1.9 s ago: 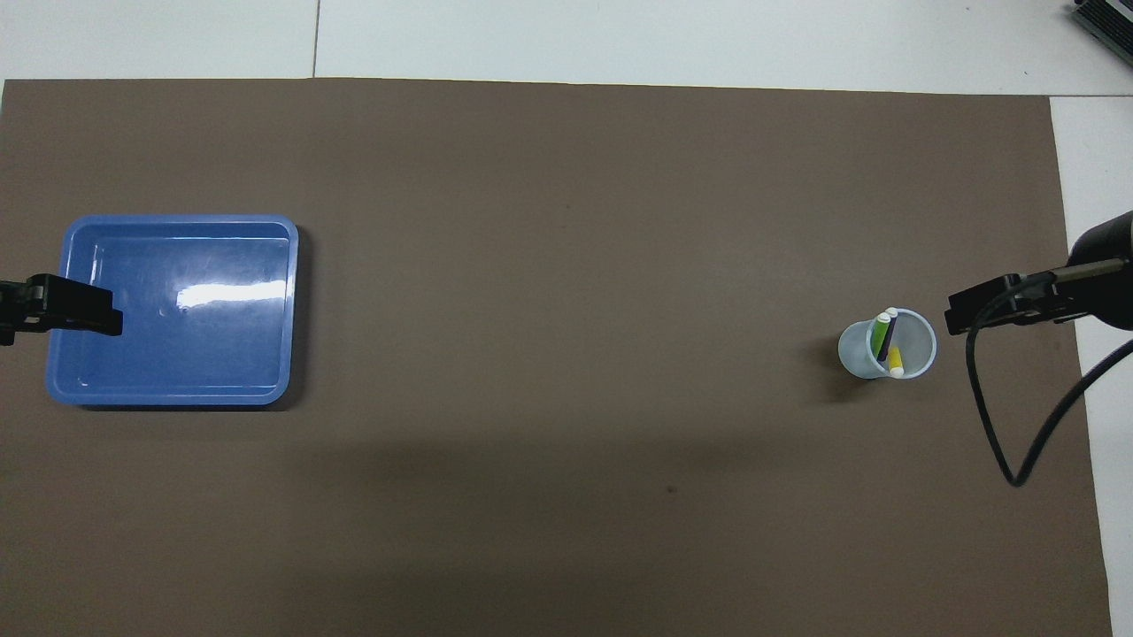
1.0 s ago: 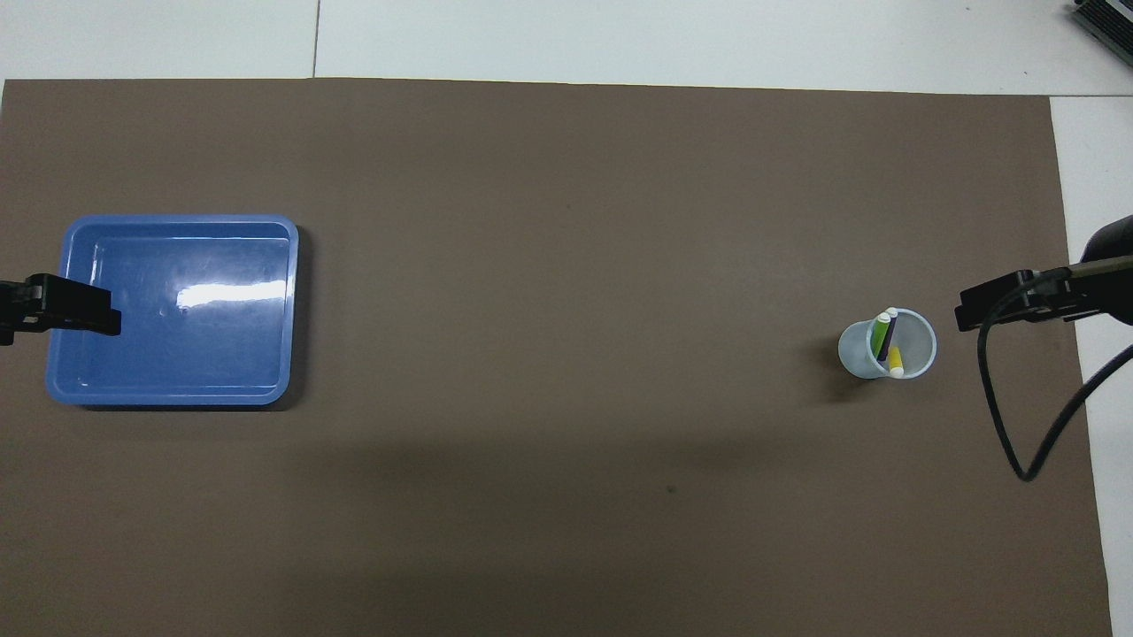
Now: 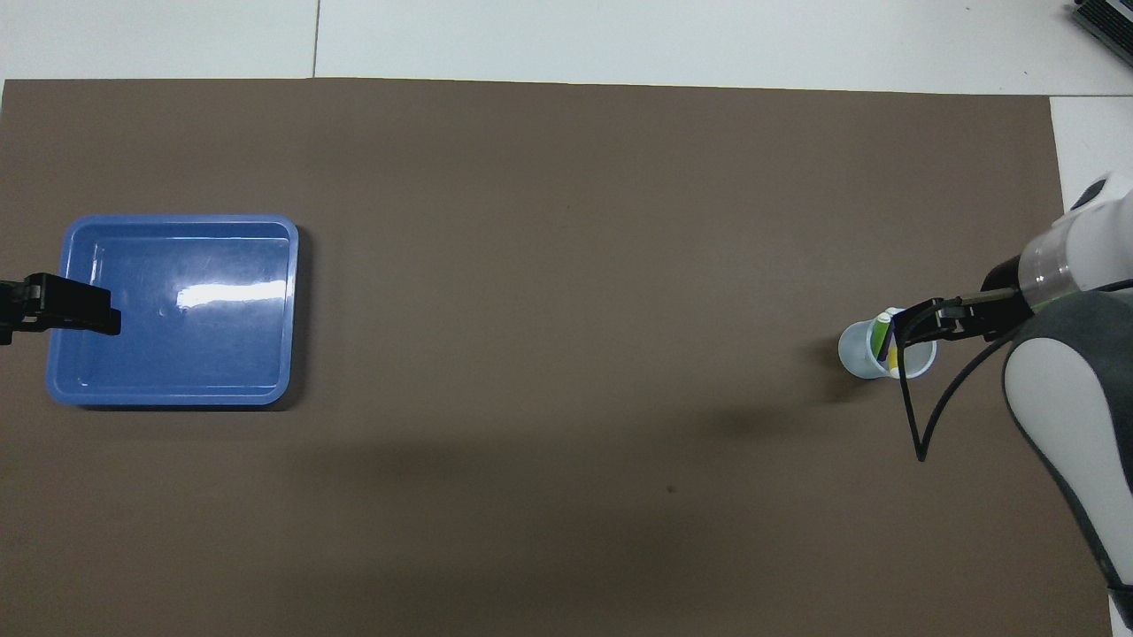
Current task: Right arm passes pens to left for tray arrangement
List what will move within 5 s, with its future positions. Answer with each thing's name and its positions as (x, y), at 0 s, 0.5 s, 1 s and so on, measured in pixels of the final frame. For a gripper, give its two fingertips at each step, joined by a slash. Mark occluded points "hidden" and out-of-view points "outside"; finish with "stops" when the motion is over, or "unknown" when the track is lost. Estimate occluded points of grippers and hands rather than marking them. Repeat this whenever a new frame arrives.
yellow pen: (889, 354) (889, 354) (889, 354) hidden hidden hidden hidden (912, 345) (908, 335) (781, 319) (646, 284)
green pen: (878, 338) (878, 338) (878, 338) (878, 338) (878, 338) (882, 345) (889, 356) (901, 357) (899, 335) hidden hidden
robot's left gripper: (108, 322)/(5, 332) (108, 321)/(4, 331) (107, 321)/(4, 330) (123, 320)/(24, 331) (137, 326)/(40, 339) (168, 320)/(88, 340) (213, 313)/(147, 346) (257, 314)/(204, 354) (312, 285)/(279, 343) (375, 275)/(354, 345) (458, 274)/(457, 353)
robot's right gripper: (982, 331)/(901, 337) (964, 371)/(891, 372) (941, 382)/(883, 382) (928, 371)/(879, 371) (919, 371)/(877, 369) (904, 372)/(888, 372) (904, 375)/(891, 374) (947, 370)/(932, 370) (959, 366)/(943, 368) (826, 353)/(812, 352) (677, 326)/(662, 320)

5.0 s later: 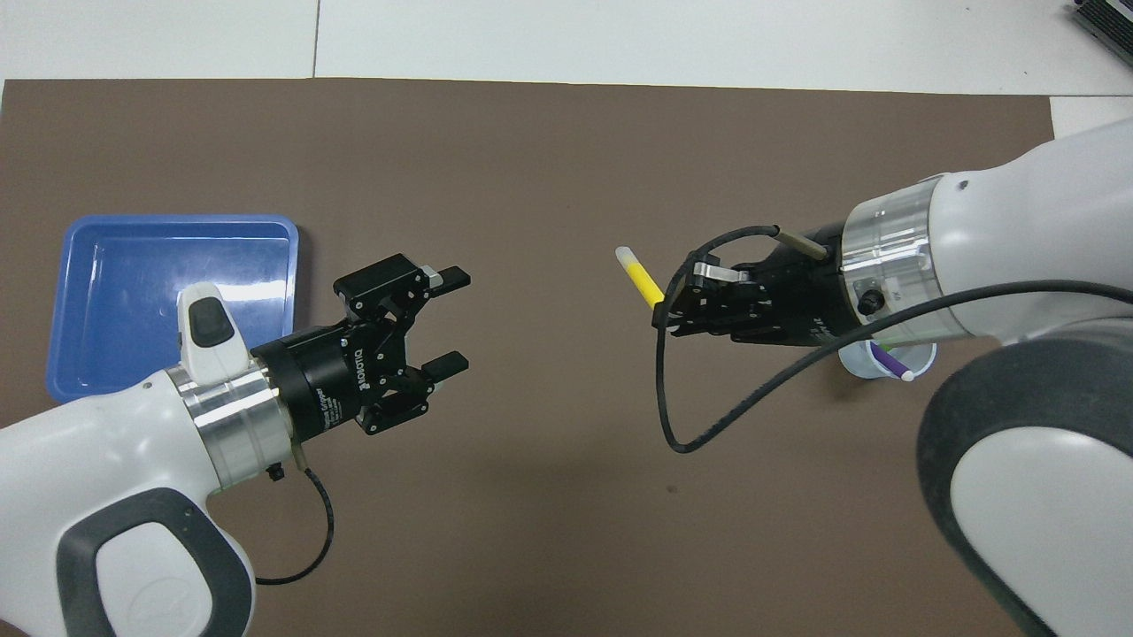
yellow pen: (644, 283) (545, 285) (540, 327) (536, 368) (534, 363) (535, 363) (535, 364) (535, 364) (535, 364) (536, 366) (539, 372)
robot's left gripper: (459, 274)/(458, 353) (495, 281)/(515, 361) (520, 275)/(535, 354) (563, 286)/(569, 360) (552, 282)/(557, 359) (508, 270)/(512, 349) (515, 288)/(516, 350) (520, 301)/(520, 362) (529, 329)/(528, 361) (537, 339)/(536, 366) (543, 349)/(542, 365)
robot's right gripper: (675, 326)/(660, 320) (561, 331)/(547, 323) (560, 368)/(545, 360) (563, 416)/(547, 411) stops

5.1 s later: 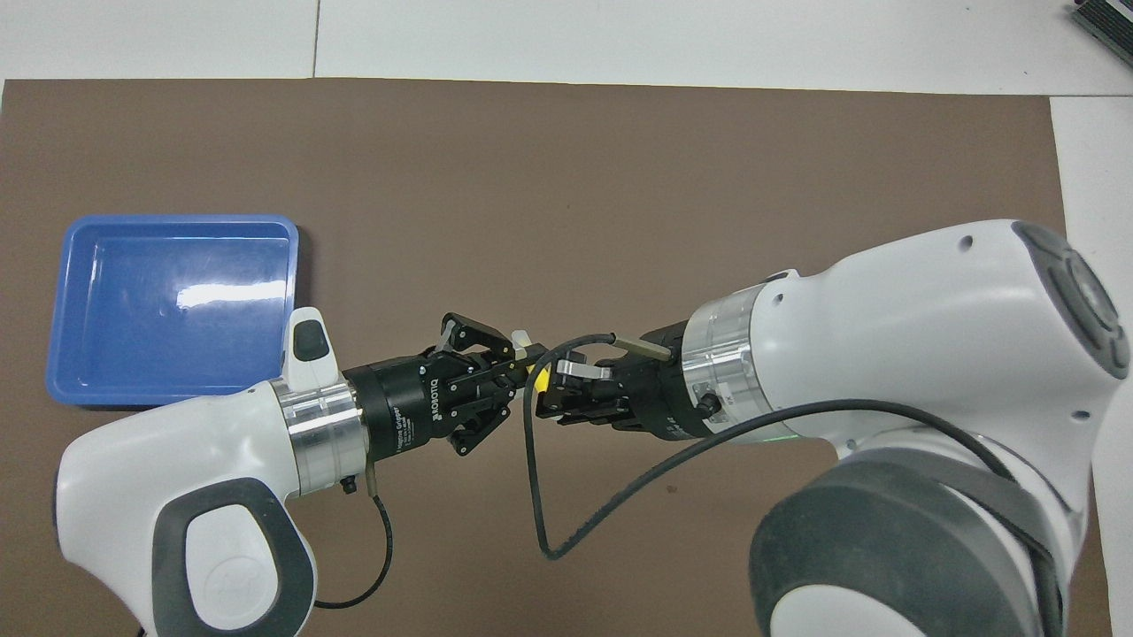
yellow pen: (540, 373) (537, 374) (503, 376) (385, 383) (300, 388) (237, 376) (221, 354) (218, 331) (232, 322) (240, 317) (242, 318)
robot's left gripper: (543, 349)/(542, 365) (543, 349)/(542, 364) (515, 353)/(512, 366) (394, 365)/(386, 374) (313, 368)/(302, 373) (252, 363)/(239, 364) (233, 338)/(221, 338) (232, 317)/(220, 317) (246, 306)/(235, 306) (252, 306)/(240, 305) (260, 307)/(236, 306)
robot's right gripper: (561, 412)/(545, 407) (563, 414)/(542, 407) (647, 398)/(565, 375) (822, 364)/(734, 368) (962, 347)/(880, 361) (949, 356)/(874, 370) (947, 358)/(882, 375) (945, 361)/(889, 376) (935, 367)/(892, 377) (919, 372)/(904, 376) (918, 373)/(905, 376)

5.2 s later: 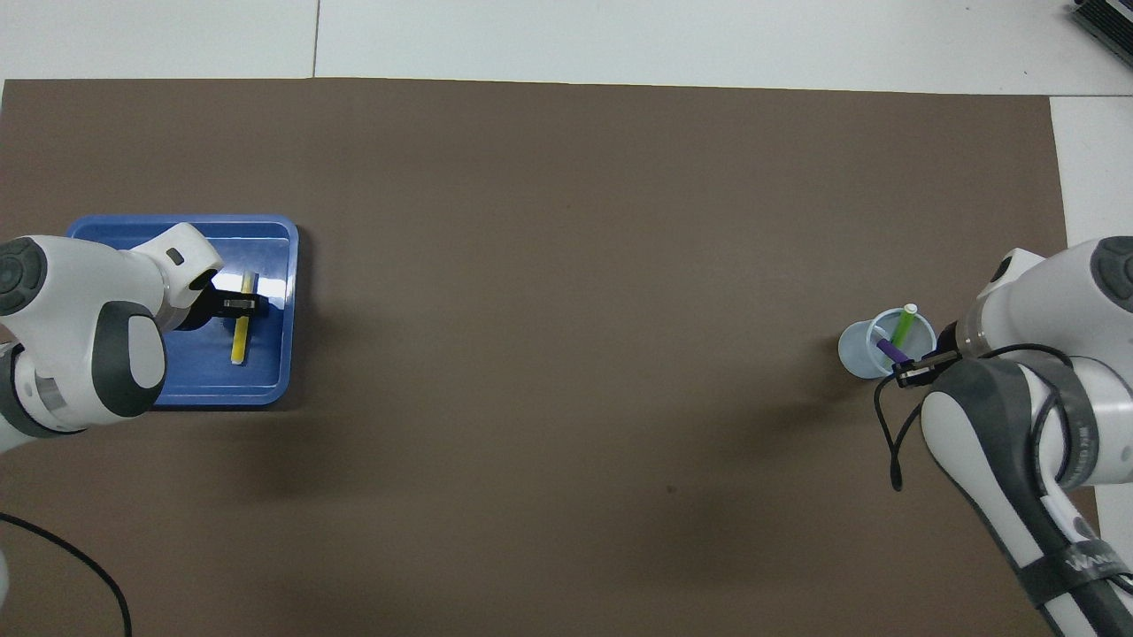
purple pen: (892, 352) (890, 352) (792, 331) (662, 315) (564, 296) (494, 289) (480, 284) stops
robot's left gripper: (263, 307)/(232, 306) (254, 294)/(216, 293) (257, 258)/(217, 270) (267, 202)/(244, 244) (309, 188)/(300, 244) (351, 207)/(350, 278) (428, 225)/(425, 299) (496, 247)/(494, 311) (487, 248)/(486, 303) (485, 256)/(484, 293) (486, 265)/(485, 288)
robot's right gripper: (923, 376)/(910, 380) (926, 373)/(912, 375) (832, 364)/(819, 362) (683, 361)/(670, 355) (548, 342)/(537, 334) (494, 342)/(483, 334) (491, 328)/(481, 320) (483, 330)/(473, 321) (483, 330)/(473, 321) (483, 330)/(473, 321) (489, 323)/(479, 314)

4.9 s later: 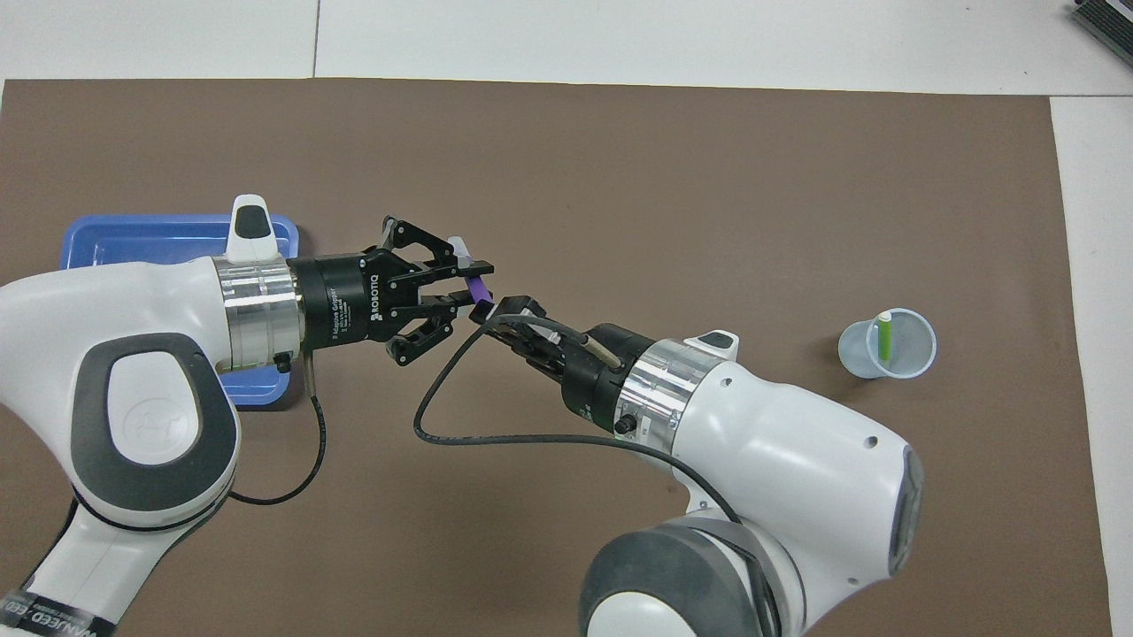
purple pen: (473, 280) (471, 283) (467, 291) (461, 300) (442, 318) (363, 320) (276, 325) (185, 334) (157, 331) (149, 323) (156, 320)
robot's left gripper: (486, 265)/(485, 288) (484, 270)/(483, 291) (478, 277)/(476, 297) (475, 283)/(472, 299) (450, 303)/(445, 317) (377, 313)/(369, 324) (297, 322)/(287, 330) (200, 338)/(188, 341) (167, 337)/(154, 338) (157, 328)/(144, 328) (166, 324)/(154, 325)
robot's right gripper: (489, 323)/(479, 314) (487, 324)/(478, 316) (486, 328)/(474, 318) (527, 351)/(477, 305) (679, 341)/(609, 331) (844, 313)/(774, 331) (903, 308)/(838, 334) (895, 314)/(845, 338) (904, 322)/(864, 340) (902, 329)/(864, 346) (907, 328)/(875, 341)

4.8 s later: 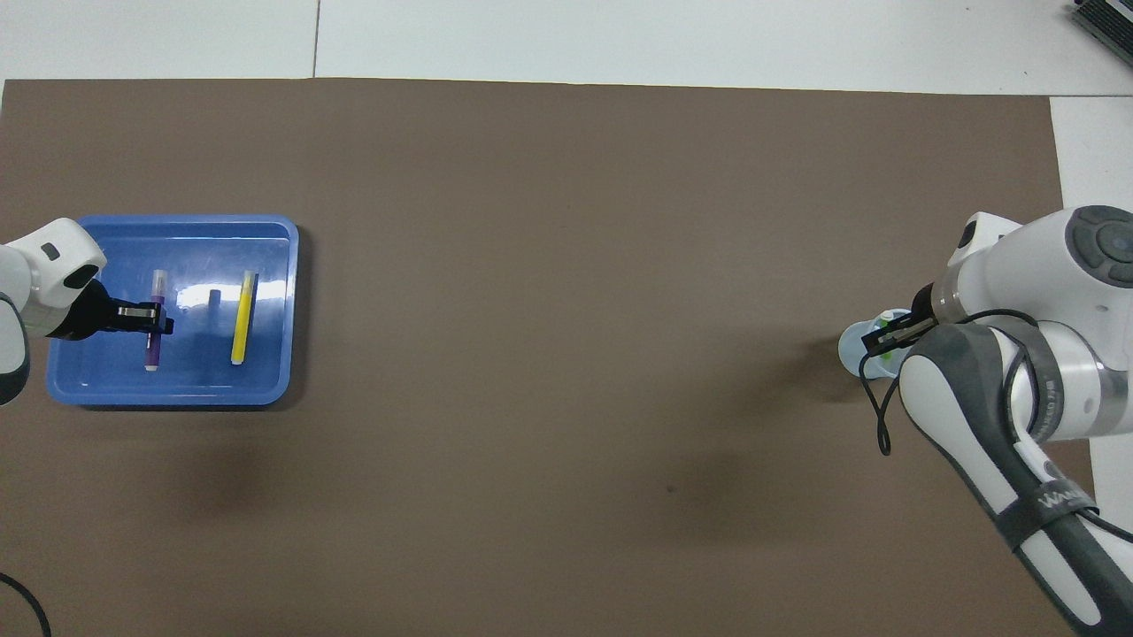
green pen: (885, 338) (885, 338) (885, 338) (885, 342) (920, 345) (908, 349) (768, 350) (584, 349) (540, 335) (538, 301) (538, 296)
robot's left gripper: (165, 325)/(153, 325) (170, 326)/(158, 326) (175, 325)/(163, 325) (179, 322)/(166, 323) (204, 318)/(161, 319) (186, 293)/(125, 294) (210, 265)/(152, 284) (250, 230)/(202, 274) (260, 220)/(224, 281) (314, 226)/(299, 299) (416, 209)/(412, 291)
robot's right gripper: (909, 328)/(870, 344) (905, 320)/(873, 333) (900, 316)/(872, 327) (891, 321)/(879, 325) (937, 319)/(924, 324) (926, 317)/(912, 324) (809, 316)/(795, 316) (633, 328)/(620, 323) (586, 330)/(574, 322) (586, 305)/(576, 296) (588, 298)/(578, 289)

